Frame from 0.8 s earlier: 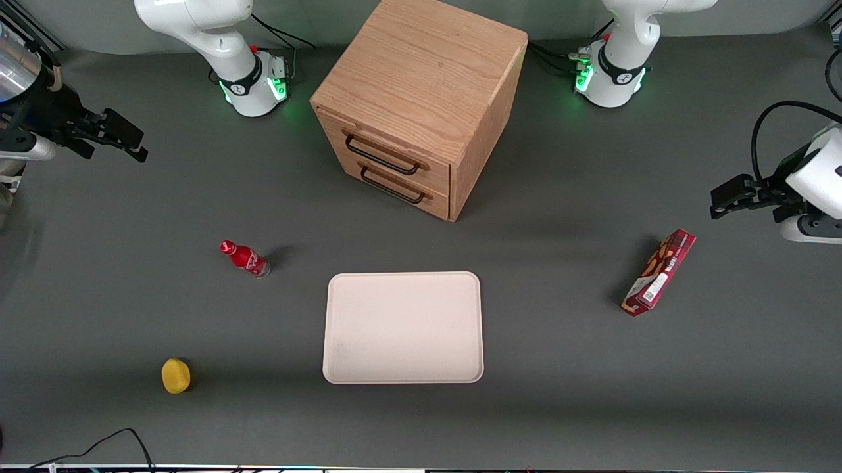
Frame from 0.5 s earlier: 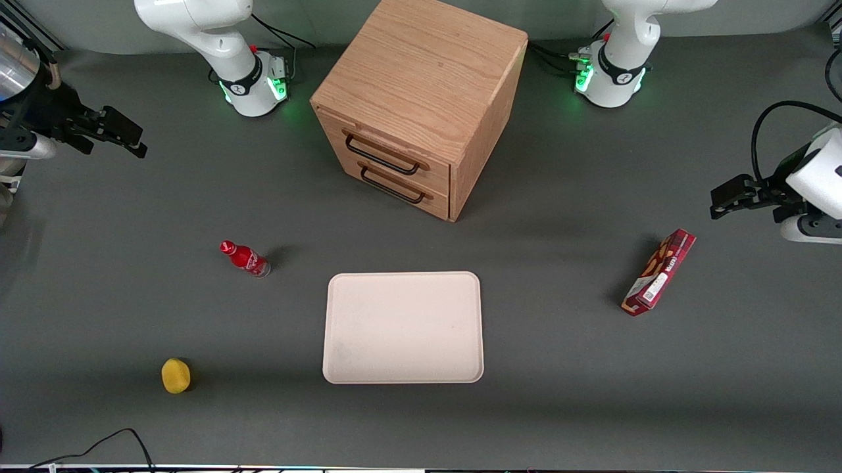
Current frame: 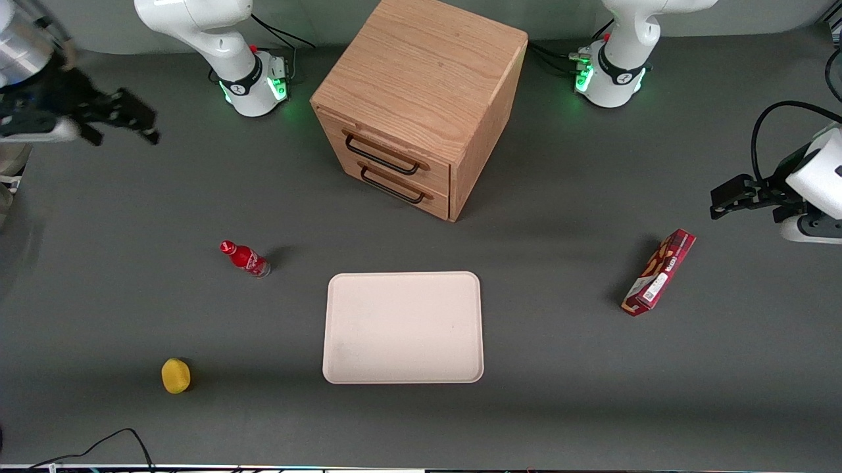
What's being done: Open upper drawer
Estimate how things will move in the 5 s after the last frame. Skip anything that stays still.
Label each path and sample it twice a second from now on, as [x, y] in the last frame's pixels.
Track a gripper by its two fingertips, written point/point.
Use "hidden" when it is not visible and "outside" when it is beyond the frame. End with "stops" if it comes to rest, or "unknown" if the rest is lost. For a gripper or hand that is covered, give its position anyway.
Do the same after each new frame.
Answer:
upper wooden drawer with black handle: [412, 105] [412, 105] [412, 105] [412, 105] [412, 105] [412, 105] [407, 112] [394, 134] [380, 156] [366, 179] [360, 190]
gripper: [102, 142]/[154, 142] [217, 125]/[264, 104] [301, 166]/[330, 126] [345, 189]/[367, 151] [352, 189]/[372, 153] [356, 190]/[377, 155] [356, 198]/[378, 164] [344, 232]/[367, 198] [329, 250]/[352, 216] [316, 278]/[339, 245] [291, 296]/[314, 262]

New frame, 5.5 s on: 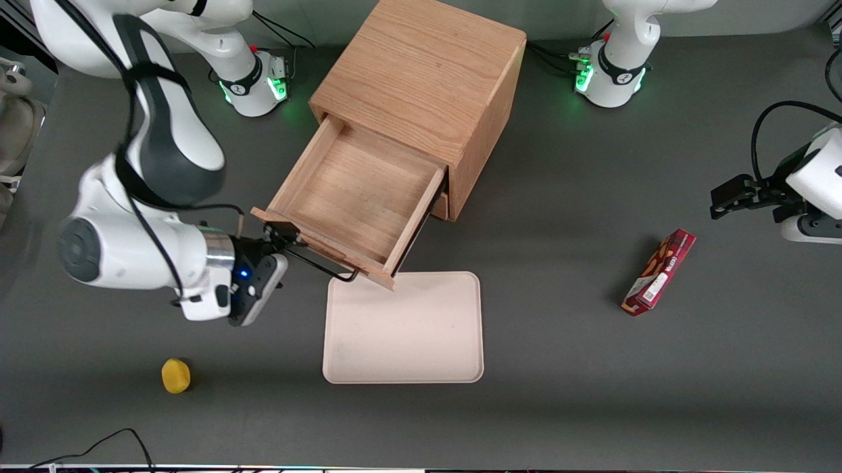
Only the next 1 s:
gripper: [280, 282]/[304, 245] [208, 198]/[254, 167] [100, 147]/[151, 141]

